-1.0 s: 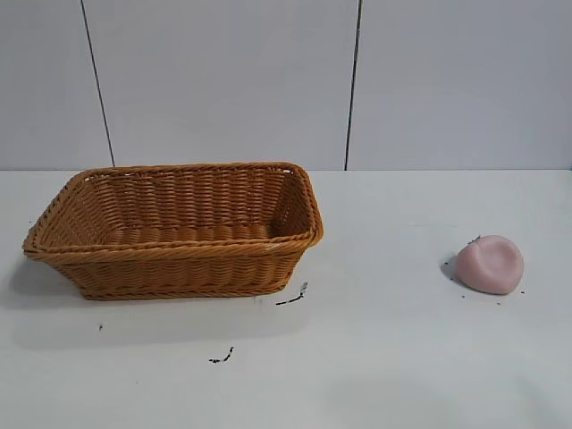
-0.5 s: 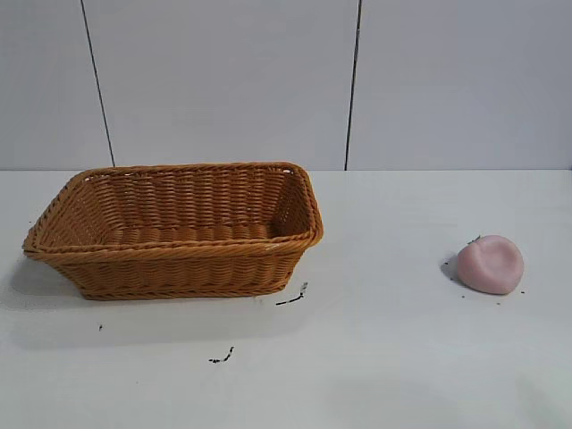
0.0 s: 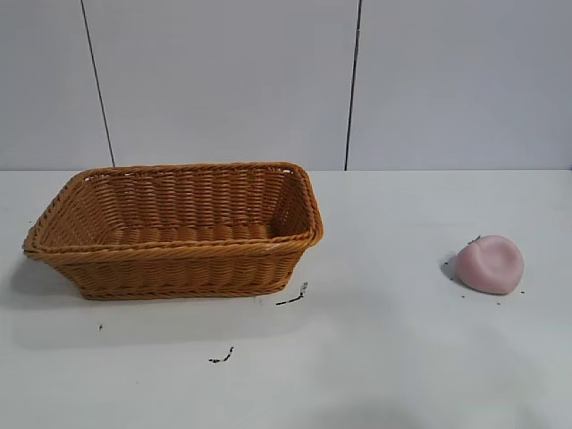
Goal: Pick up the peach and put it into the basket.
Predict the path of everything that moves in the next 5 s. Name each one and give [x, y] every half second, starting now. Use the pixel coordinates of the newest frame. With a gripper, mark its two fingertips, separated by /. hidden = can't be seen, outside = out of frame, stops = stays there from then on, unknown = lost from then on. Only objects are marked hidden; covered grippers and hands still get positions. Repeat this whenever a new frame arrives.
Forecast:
pink peach: [490, 265] [490, 265] [490, 265] [490, 265] [490, 265] [493, 264] [497, 151] [406, 82] [237, 156] [211, 215] [208, 230]
black robot gripper: outside outside outside [456, 253]/[539, 252] [444, 260]/[527, 262] [468, 268]/[514, 255] [479, 151]/[518, 134] [389, 81]/[428, 59] [222, 157]/[252, 136] [172, 201]/[237, 181] [205, 147]/[278, 135]

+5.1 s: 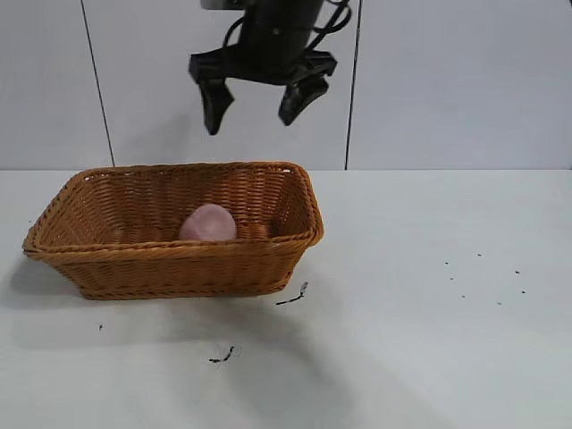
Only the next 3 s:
black robot gripper: [213, 134]/[286, 124] [396, 119]/[468, 119] [434, 91]/[510, 93] [522, 60]/[565, 64] outside outside outside

